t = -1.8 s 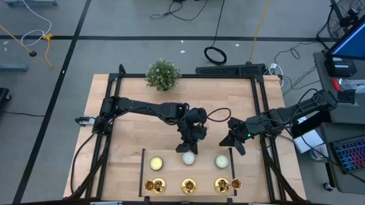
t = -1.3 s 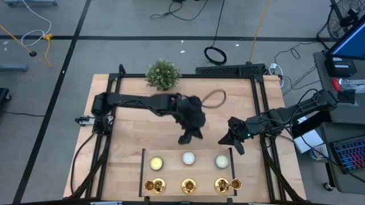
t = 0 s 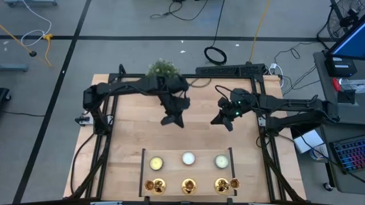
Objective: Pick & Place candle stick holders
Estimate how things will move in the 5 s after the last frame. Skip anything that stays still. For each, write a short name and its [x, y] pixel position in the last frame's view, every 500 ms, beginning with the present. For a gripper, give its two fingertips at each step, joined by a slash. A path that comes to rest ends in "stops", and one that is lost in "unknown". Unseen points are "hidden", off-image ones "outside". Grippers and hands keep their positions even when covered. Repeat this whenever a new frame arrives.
robot's left gripper: [182, 127]/[182, 127] [188, 139]/[188, 139] [188, 146]/[188, 146] [188, 149]/[188, 149] [188, 151]/[188, 151] [187, 152]/[187, 152] [188, 150]/[188, 150] [187, 152]/[187, 152] [188, 150]/[188, 150] [188, 146]/[188, 146] [189, 143]/[189, 143]
robot's right gripper: [211, 123]/[211, 123] [210, 122]/[210, 122] [211, 130]/[211, 130] [212, 134]/[212, 134] [212, 134]/[212, 134] [212, 134]/[212, 134] [212, 134]/[212, 134] [212, 134]/[212, 134] [212, 134]/[212, 134] [217, 133]/[217, 133] [222, 136]/[222, 136]

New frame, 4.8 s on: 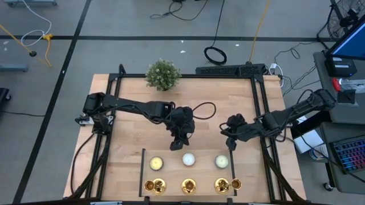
robot's left gripper: [188, 145]/[188, 145] [189, 143]/[189, 143] [188, 144]/[188, 144] [188, 144]/[188, 144] [189, 144]/[189, 144] [189, 144]/[189, 144] [189, 139]/[189, 139] [188, 139]/[188, 139] [189, 135]/[189, 135] [195, 121]/[195, 121] [185, 111]/[185, 111]
robot's right gripper: [221, 132]/[221, 132] [222, 139]/[222, 139] [225, 144]/[225, 144] [226, 146]/[226, 146] [227, 150]/[227, 150] [226, 149]/[226, 149] [226, 147]/[226, 147] [226, 148]/[226, 148] [224, 144]/[224, 144] [219, 131]/[219, 131] [210, 122]/[210, 122]

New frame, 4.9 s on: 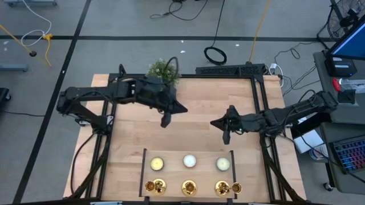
robot's left gripper: [188, 111]/[188, 111] [178, 135]/[178, 135] [189, 145]/[189, 145] [193, 148]/[193, 148] [191, 151]/[191, 151] [191, 152]/[191, 152] [191, 152]/[191, 152] [192, 149]/[192, 149] [192, 151]/[192, 151] [193, 150]/[193, 150] [191, 147]/[191, 147]

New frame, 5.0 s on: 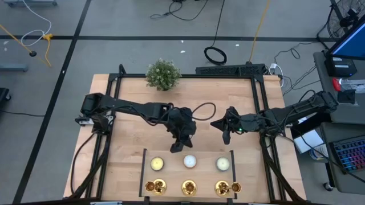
robot's left gripper: [191, 147]/[191, 147] [194, 134]/[194, 134] [190, 138]/[190, 138] [178, 98]/[178, 98] [168, 81]/[168, 81] [168, 63]/[168, 63] [173, 81]/[173, 81] [174, 85]/[174, 85] stops
robot's right gripper: [211, 123]/[211, 123] [212, 131]/[212, 131] [215, 136]/[215, 136] [207, 122]/[207, 122] [205, 101]/[205, 101] [210, 84]/[210, 84] [212, 109]/[212, 109] [226, 117]/[226, 117] [226, 129]/[226, 129] stops

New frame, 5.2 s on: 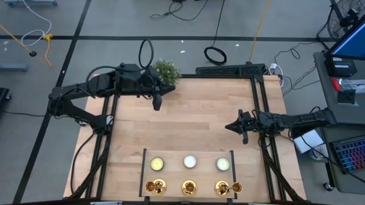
robot's left gripper: [175, 87]/[175, 87] [167, 96]/[167, 96] [149, 98]/[149, 98] [138, 112]/[138, 112] [134, 115]/[134, 115] [139, 120]/[139, 120] [142, 123]/[142, 123] [144, 124]/[143, 125] [146, 127]/[146, 127] stops

